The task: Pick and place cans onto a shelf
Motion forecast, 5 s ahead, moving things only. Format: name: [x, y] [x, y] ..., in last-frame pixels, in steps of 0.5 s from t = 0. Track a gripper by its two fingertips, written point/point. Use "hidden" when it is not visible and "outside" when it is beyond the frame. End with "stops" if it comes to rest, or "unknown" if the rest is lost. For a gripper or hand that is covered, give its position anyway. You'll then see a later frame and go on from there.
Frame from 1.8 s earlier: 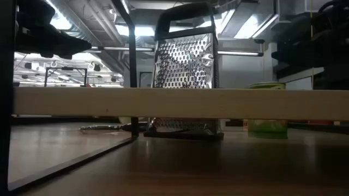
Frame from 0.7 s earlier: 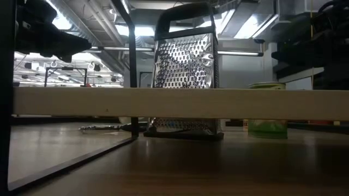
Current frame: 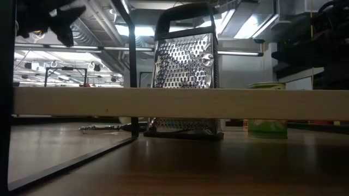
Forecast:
robot's left gripper: [83, 6]/outside outside outside outside outside outside outside outside outside outside outside

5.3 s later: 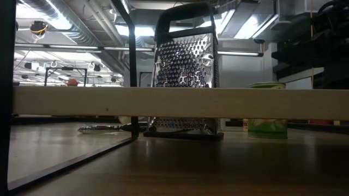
diced tomatoes can: hidden hidden hidden hidden hidden hidden hidden hidden hidden [206, 4] [198, 30]
robot's left gripper: outside outside outside outside outside outside outside outside outside outside [164, 35]/[163, 34]

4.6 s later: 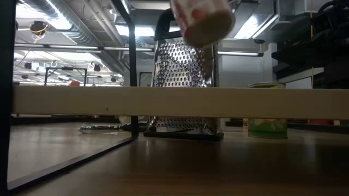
diced tomatoes can: [201, 16] [197, 34] [193, 52] [187, 66] [181, 76] [179, 81] stops
robot's left gripper: outside [163, 36]/[162, 35] [173, 46]/[172, 46] [162, 59]/[161, 59] [164, 63]/[163, 63] [169, 64]/[163, 62] [181, 22]/[177, 18] outside outside [109, 50]/[107, 50] [120, 65]/[119, 65]
robot's right gripper: [274, 52]/[266, 55] [274, 52]/[266, 55] [274, 52]/[266, 55] [274, 52]/[266, 55] [274, 52]/[266, 55] [274, 52]/[266, 55] [273, 40]/[265, 45] [278, 0]/[270, 12] outside/[264, 6] [250, 19]/[251, 28] [243, 58]/[250, 61]

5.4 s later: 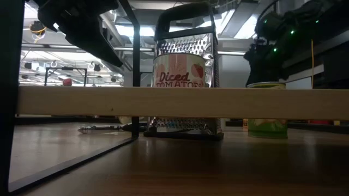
pineapple rings can: [253, 123] [253, 123] [253, 123] [253, 123] [253, 123] hidden [253, 83] [252, 46] [250, 7] [224, 6] [195, 34]
robot's right gripper: [243, 84]/[250, 87] [240, 100]/[248, 102] [241, 112]/[248, 112] [242, 118]/[250, 117] [245, 118]/[247, 117] [247, 115]/[248, 115] [243, 84]/[243, 84] [239, 35]/[239, 35] outside outside [190, 28]/[189, 29]

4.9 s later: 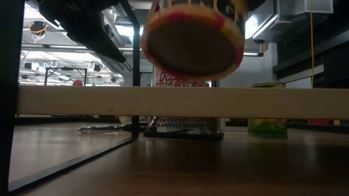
pineapple rings can: [195, 29] [193, 51] [193, 65] stops
robot's left gripper: [123, 61]/[121, 60] [122, 60]/[120, 59] [122, 60]/[120, 59] [122, 60]/[120, 59] [122, 60]/[120, 60] [122, 60]/[120, 59] [122, 59]/[121, 58] [122, 60]/[120, 59] [124, 58]/[123, 57] [120, 30]/[119, 29] [118, 26]/[116, 25]
robot's right gripper: [191, 12]/[190, 14] [190, 46]/[187, 49] [193, 48]/[187, 53] [199, 28]/[192, 36] outside outside outside/[213, 10] [238, 48]/[230, 50] [227, 60]/[222, 61] [222, 79]/[217, 77] [218, 93]/[213, 91]

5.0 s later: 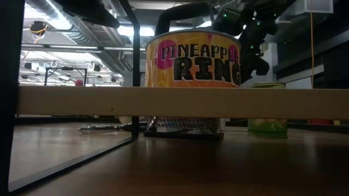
white and yellow fruit can: [218, 121] [219, 121] [223, 112] [239, 110] [244, 120] [242, 120] stops
robot's right gripper: [218, 93]/[213, 91] [220, 99]/[217, 98] [212, 90]/[212, 90] [228, 91]/[228, 91] [233, 100]/[233, 100] [229, 100]/[230, 100] [226, 100]/[232, 101] [229, 77]/[234, 79] [245, 73]/[243, 72] [248, 89]/[244, 87] [249, 99]/[246, 96]

